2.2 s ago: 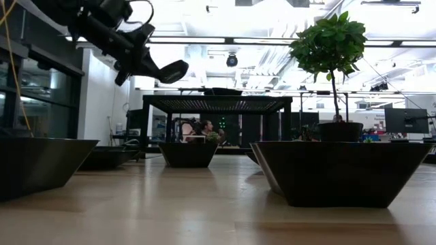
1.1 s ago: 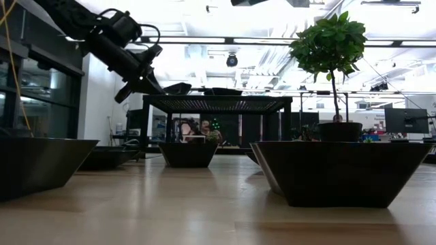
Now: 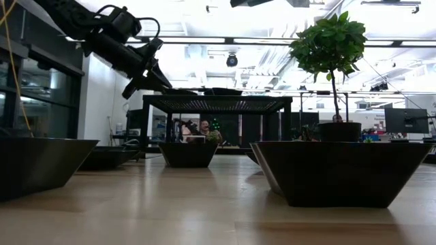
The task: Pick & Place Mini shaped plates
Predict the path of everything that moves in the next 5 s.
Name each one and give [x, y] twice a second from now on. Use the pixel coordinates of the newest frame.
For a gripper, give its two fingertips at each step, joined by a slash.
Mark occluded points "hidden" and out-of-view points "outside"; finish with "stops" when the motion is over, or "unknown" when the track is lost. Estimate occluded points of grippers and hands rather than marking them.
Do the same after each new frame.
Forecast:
robot's left gripper: [169, 89]/[172, 85] [171, 65]/[172, 62] [126, 88]/[128, 86] [102, 128]/[104, 127] [98, 127]/[98, 127] [95, 128]/[96, 128] [93, 137]/[94, 138] [95, 139]/[96, 139] [94, 143]/[95, 144] stops
robot's right gripper: [234, 4]/[250, 3] [233, 3]/[249, 3] [231, 6]/[247, 10] [229, 10]/[243, 14] [228, 11]/[242, 16] [231, 14]/[244, 19] stops

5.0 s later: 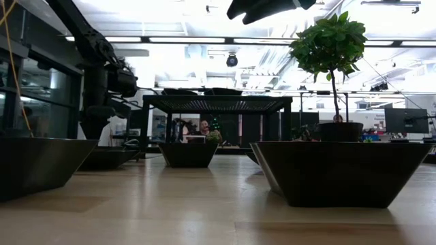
small black shaped plate: [102, 152] [102, 152] [102, 151] [101, 149] [100, 148] [100, 145] [99, 127] [105, 103] [141, 79] [176, 60] [184, 69]
robot's left gripper: [94, 147]/[94, 147] [94, 147]/[95, 147] [95, 147]/[95, 147] [96, 146]/[96, 146] [97, 142]/[97, 142] [96, 141]/[96, 141] [97, 119]/[97, 119] [104, 94]/[104, 94] [121, 80]/[121, 80] [166, 59]/[166, 59] [170, 68]/[170, 68]

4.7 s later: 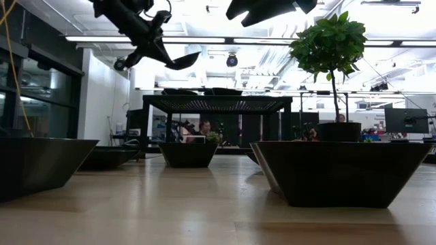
small black shaped plate: [183, 61] [185, 75] [179, 82] [180, 82] [179, 84] [179, 88] stops
robot's left gripper: [170, 63]/[170, 63] [171, 74]/[171, 74] [163, 80]/[163, 80] [164, 80]/[164, 80] [163, 81]/[163, 81] [164, 80]/[166, 79] [165, 78]/[171, 75] [162, 67]/[165, 66] [146, 61]/[146, 61] [139, 40]/[136, 41] [111, 75]/[105, 77]
robot's right gripper: [229, 16]/[243, 23] [229, 15]/[243, 24] [234, 12]/[248, 21] [235, 12]/[248, 21] [235, 12]/[248, 21] [235, 12]/[248, 21] [236, 14]/[249, 23] [263, 36]/[276, 42] [277, 67]/[288, 69] [308, 121]/[319, 119] [306, 144]/[316, 143]

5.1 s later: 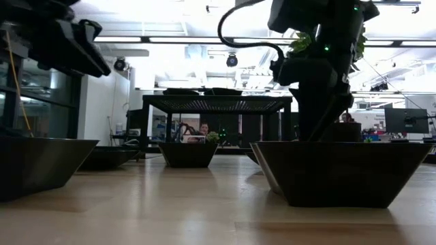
small black shaped plate: [275, 162] [275, 162] [275, 162] [275, 162] hidden hidden hidden hidden hidden hidden [287, 120]
robot's left gripper: [109, 72]/[102, 73] [85, 39]/[74, 40] [78, 39]/[65, 39] [78, 39]/[65, 39] [78, 40]/[65, 39] [78, 39]/[65, 39] [78, 39]/[65, 39] [78, 38]/[65, 38] [78, 38]/[65, 38] [79, 38]/[66, 38] [86, 36]/[75, 36]
robot's right gripper: [303, 143]/[312, 144] [305, 143]/[312, 145] [308, 145]/[313, 147] [311, 162]/[317, 164] [303, 150]/[309, 154] [308, 152]/[313, 155] [306, 153]/[312, 155] [303, 154]/[309, 156] [304, 160]/[309, 162] [302, 157]/[302, 158] [288, 111]/[288, 111]

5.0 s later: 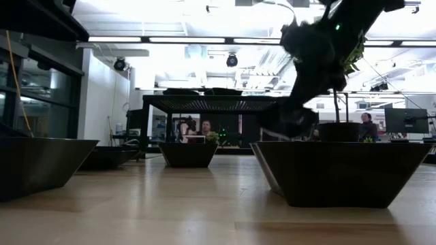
small black shaped plate: [287, 120] [251, 59] [228, 44] [209, 39] [198, 35] [193, 34] stops
robot's left gripper: [86, 36]/[75, 36] [98, 28]/[91, 30] [125, 15]/[126, 13] [161, 45]/[164, 44] [169, 44]/[172, 41] [170, 39]/[173, 37] stops
robot's right gripper: [288, 111]/[288, 111] [263, 52]/[263, 52] [241, 31]/[241, 31] [221, 17]/[221, 17] [215, 20]/[215, 20] [210, 19]/[210, 19] [207, 19]/[207, 19] [206, 22]/[206, 22] [210, 21]/[210, 21] [206, 22]/[206, 22] [205, 22]/[205, 22]

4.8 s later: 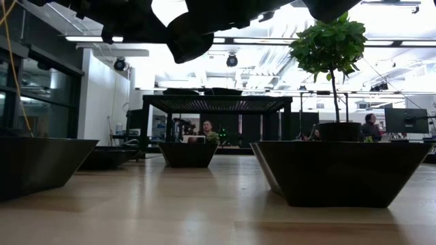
small black shaped plate: [190, 35] [190, 35] [191, 34] [190, 28] [184, 43] [177, 59] [176, 75] [179, 82] [181, 82] [179, 86] [178, 88]
robot's left gripper: [166, 39]/[172, 37] [168, 38]/[169, 38] [169, 38]/[169, 38] [168, 31]/[168, 31] [164, 44]/[164, 44] [164, 60]/[164, 60] [164, 79]/[164, 79] [167, 85]/[167, 85] [168, 84]/[168, 83] [167, 85]/[169, 83] [170, 82]/[172, 80]
robot's right gripper: [205, 22]/[205, 22] [205, 22]/[205, 22] [200, 21]/[204, 20] [212, 13]/[228, 10] [241, 15]/[257, 8] [244, 1]/outside stops

